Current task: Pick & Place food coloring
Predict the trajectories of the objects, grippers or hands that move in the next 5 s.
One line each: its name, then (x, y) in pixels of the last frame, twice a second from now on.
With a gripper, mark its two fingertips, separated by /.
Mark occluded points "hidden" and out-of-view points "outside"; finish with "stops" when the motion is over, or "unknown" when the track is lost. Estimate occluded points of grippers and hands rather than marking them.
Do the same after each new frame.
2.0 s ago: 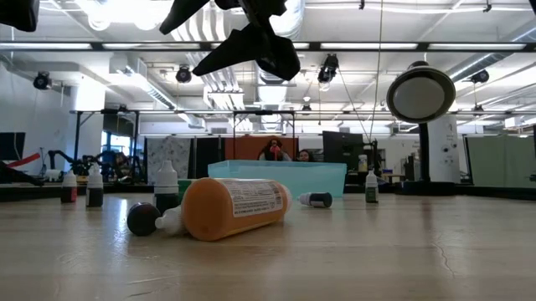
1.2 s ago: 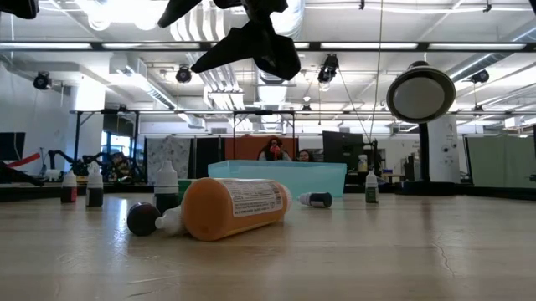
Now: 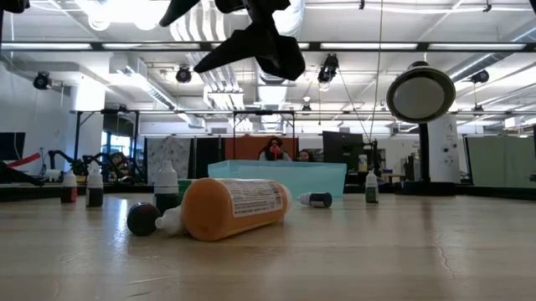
robot's right gripper: (165, 30)/(195, 70) (167, 33)/(195, 70) (167, 26)/(194, 65) (172, 5)/(202, 53) (295, 67)/(324, 102) (290, 98)/(328, 120) (276, 141)/(313, 157) (292, 143)/(304, 154) (253, 124)/(271, 141) (189, 84)/(217, 114) (180, 45)/(198, 81)

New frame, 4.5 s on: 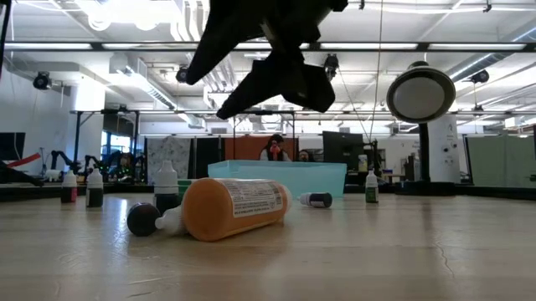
orange glue bottle with yellow nozzle: (237, 208) (237, 208) (237, 208) (237, 208) (243, 208) (253, 207) stops
robot's right gripper: (189, 84)/(217, 114) (180, 45)/(198, 81) (234, 66)/(231, 87) (293, 141)/(272, 142) (309, 197)/(277, 186) (293, 188)/(262, 175) (294, 194)/(253, 181) (298, 209)/(258, 196) (295, 211)/(264, 200) (298, 211)/(272, 204) (303, 214)/(262, 200)

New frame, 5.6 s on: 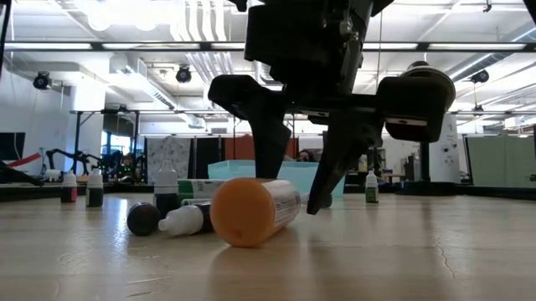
orange glue bottle with yellow nozzle: (255, 211) (279, 206) (369, 185) (428, 174) (428, 175) (432, 138) hidden hidden hidden hidden hidden
robot's right gripper: (308, 213)/(266, 201) (304, 210)/(284, 204) (413, 172)/(397, 172) (472, 164)/(463, 165) (458, 163)/(453, 164) (463, 126)/(463, 131) outside outside outside outside outside

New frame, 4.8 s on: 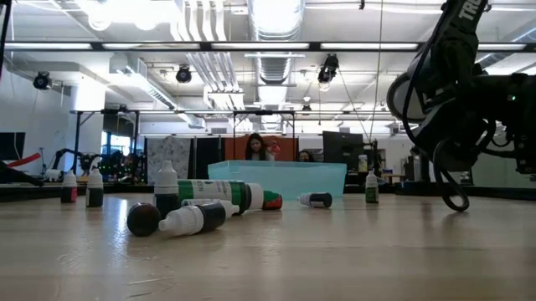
orange glue bottle with yellow nozzle: hidden hidden hidden hidden hidden (467, 167) (375, 113) (370, 127) (387, 188) (380, 207) (383, 207)
robot's right gripper: outside outside outside outside outside (493, 199)/(493, 199) (354, 112)/(360, 122) (326, 114)/(338, 129) (347, 175)/(373, 200) (455, 102)/(398, 137) (364, 94)/(359, 107)

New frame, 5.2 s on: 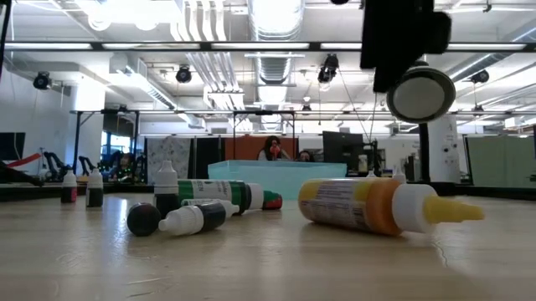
orange glue bottle with yellow nozzle: (382, 207) (380, 207) (379, 207) (379, 207) (397, 200) (482, 165) (533, 144) hidden hidden hidden hidden
robot's right gripper: (364, 72)/(376, 91) (417, 103)/(442, 126) (406, 166)/(448, 186) (393, 217)/(428, 221) (394, 219)/(414, 221) outside outside outside outside outside outside

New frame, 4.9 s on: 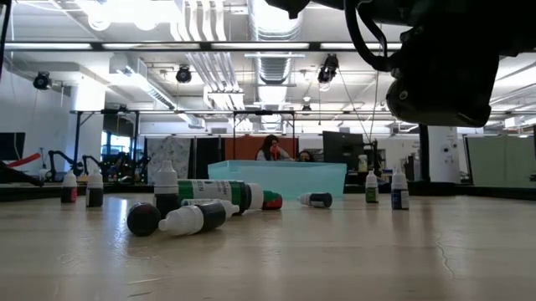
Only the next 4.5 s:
robot's right gripper: outside outside outside (363, 139)/(397, 147) (298, 120)/(323, 125) (308, 152)/(326, 151) (288, 182)/(307, 183) (301, 206)/(318, 204) (298, 204)/(314, 204) (303, 204)/(308, 205)

